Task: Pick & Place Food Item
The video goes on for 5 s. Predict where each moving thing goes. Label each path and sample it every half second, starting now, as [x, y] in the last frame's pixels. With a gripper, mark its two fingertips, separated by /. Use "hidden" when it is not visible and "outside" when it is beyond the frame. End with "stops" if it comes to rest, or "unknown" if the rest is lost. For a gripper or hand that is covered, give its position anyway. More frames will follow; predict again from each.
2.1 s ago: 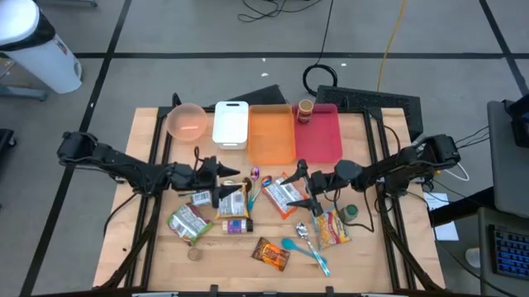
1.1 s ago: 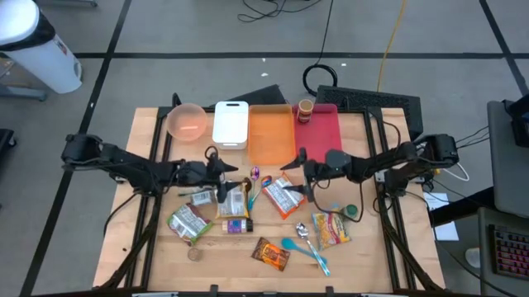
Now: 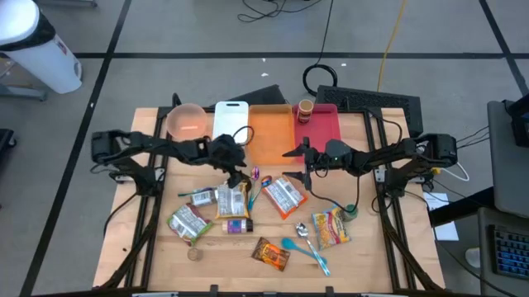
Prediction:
purple spoon with blue handle: [252, 189] [252, 189] [251, 190] [248, 194] [247, 195] [238, 171] [246, 151] [267, 150] [275, 151] stops
robot's left gripper: [247, 167]/[249, 178] [252, 171]/[256, 181] [253, 171]/[255, 176] [255, 177]/[255, 177] [258, 177]/[258, 177] [245, 146]/[245, 146] [248, 125]/[248, 125] [275, 130]/[275, 130] stops
robot's right gripper: [282, 172]/[282, 156] [282, 172]/[282, 156] [282, 172]/[282, 156] [282, 172]/[282, 156] [282, 172]/[282, 156] [282, 173]/[282, 157] [280, 173]/[282, 155] [276, 173]/[278, 158] [271, 173]/[272, 163] [269, 171]/[269, 166] [269, 168]/[269, 168]

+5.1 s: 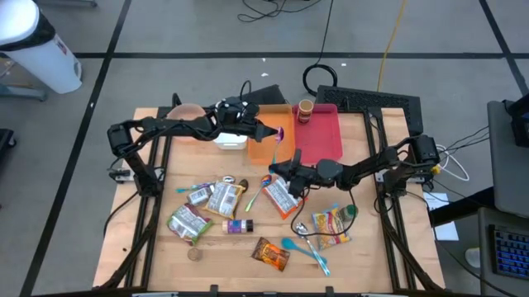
purple spoon with blue handle: [276, 151] [276, 153] [281, 145] [281, 145] [275, 144] [274, 143] stops
robot's left gripper: [277, 131]/[277, 131] [277, 129]/[278, 131] [278, 127]/[277, 138] [265, 126]/[266, 141] [266, 134]/[267, 149] [270, 138]/[271, 151] [270, 141]/[270, 147] [270, 142]/[270, 142] [271, 144]/[271, 144] [271, 144]/[271, 144] [263, 140]/[263, 140]
robot's right gripper: [269, 167]/[269, 167] [269, 166]/[269, 166] [274, 156]/[274, 156] [270, 146]/[270, 146] [267, 145]/[267, 145] [267, 143]/[267, 143] [268, 142]/[268, 142] [268, 142]/[268, 142] [268, 143]/[268, 143] [267, 146]/[267, 142] [267, 148]/[267, 138]

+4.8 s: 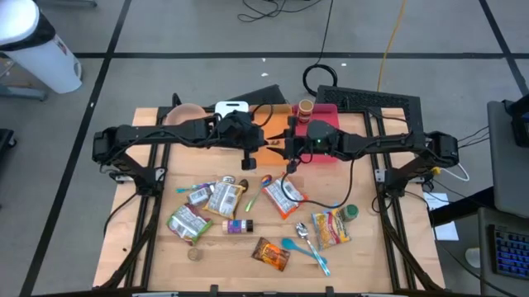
robot's left gripper: [267, 143]/[267, 143] [253, 133]/[253, 133] [234, 127]/[234, 127] [236, 130]/[236, 130] [243, 135]/[243, 135] [244, 133]/[244, 133] [245, 133]/[245, 134] [246, 135]/[246, 135] [247, 141]/[247, 141] [248, 139]/[249, 141] [248, 128]/[249, 137]
robot's right gripper: [267, 147]/[267, 139] [268, 146]/[268, 134] [270, 146]/[271, 134] [275, 150]/[276, 137] stops

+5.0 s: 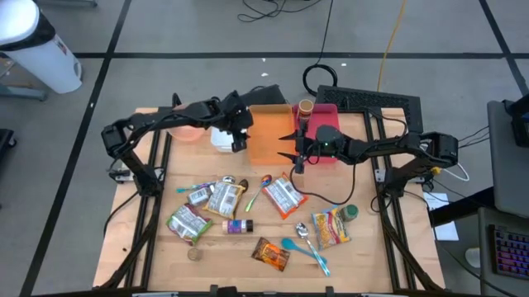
robot's left gripper: [248, 127]/[249, 136] [248, 114]/[250, 123] [234, 127]/[235, 136] [228, 153]/[228, 162] [231, 166]/[232, 176] [229, 156]/[230, 167] [225, 135]/[229, 146] [228, 132]/[232, 143] [222, 146]/[224, 157] [221, 163]/[221, 173] [228, 156]/[229, 165]
robot's right gripper: [277, 152]/[279, 139] [277, 153]/[278, 141] [278, 154]/[278, 141] [275, 162]/[275, 150] [273, 186]/[270, 172] [269, 182]/[270, 169] [266, 174]/[268, 162] [266, 171]/[268, 158] [268, 158]/[271, 145] [264, 161]/[266, 148] [264, 165]/[265, 152]

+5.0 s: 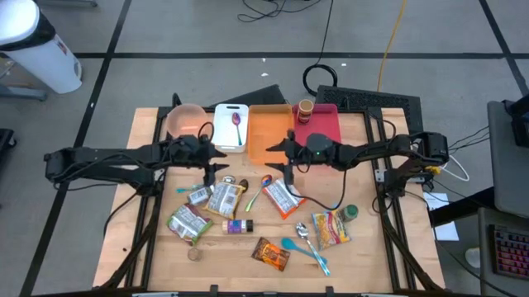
dark metal spoon: [236, 198] [236, 198] [236, 198] [236, 198] [236, 198] [236, 198] [236, 198] [236, 197] [237, 186] [240, 170] [244, 166]
yellow snack bag with white label: [224, 199] [224, 199] [224, 199] [224, 199] [224, 199] [224, 199] [223, 199] [220, 198] [215, 195] [210, 189] [208, 186]
spice jar with white label: [200, 195] [200, 195] [200, 195] [200, 195] [200, 195] [200, 195] [200, 195] [199, 193] [195, 190] [190, 187] [188, 186]
silver spoon: [214, 183] [214, 183] [214, 183] [214, 183] [214, 183] [214, 183] [214, 183] [214, 182] [213, 179] [213, 174] [212, 172]
iridescent utensil with teal handle: [195, 188] [195, 188] [195, 188] [195, 188] [195, 188] [195, 188] [195, 188] [193, 187] [188, 185] [183, 182] [181, 181]
robot's left gripper: [228, 156]/[229, 165] [232, 164]/[233, 173] [243, 169]/[242, 177] [244, 176]/[244, 183] [245, 178]/[245, 187] [245, 176]/[245, 184] [246, 178]/[247, 186] [248, 181]/[248, 182] [245, 164]/[245, 164] [242, 146]/[242, 146] [246, 139]/[246, 139]
robot's right gripper: [264, 165]/[265, 152] [263, 175]/[263, 163] [263, 172]/[263, 160] [264, 171]/[264, 159] [264, 171]/[264, 159] [264, 171]/[264, 159] [264, 171]/[264, 159] [264, 171]/[264, 159] [265, 172]/[265, 160] [264, 173]/[264, 160] [260, 172]/[260, 161]

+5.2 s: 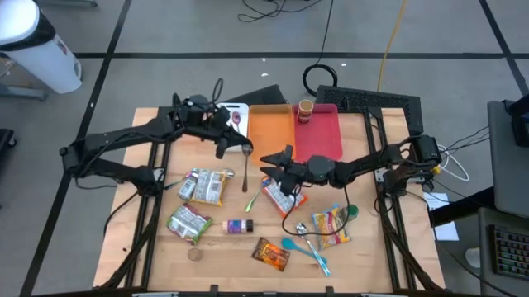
dark metal spoon: [246, 167] [258, 172] [258, 170] [258, 169] [259, 168] [259, 165] [261, 158] [260, 151] [260, 145] stops
robot's left gripper: [250, 142]/[250, 143] [263, 146]/[263, 146] [264, 144]/[264, 144] [264, 144]/[264, 144] [265, 142]/[265, 143] [266, 139]/[265, 143] [261, 127]/[255, 137] [250, 129]/[248, 145] [249, 139]/[248, 154] [257, 137]/[257, 151] [253, 138]/[253, 152]
robot's right gripper: [260, 168]/[260, 159] [260, 167]/[259, 162] [260, 166]/[259, 163] [259, 165]/[259, 165] [259, 165]/[259, 165] [260, 164]/[260, 164] [262, 157]/[262, 157] [261, 147]/[261, 147] stops

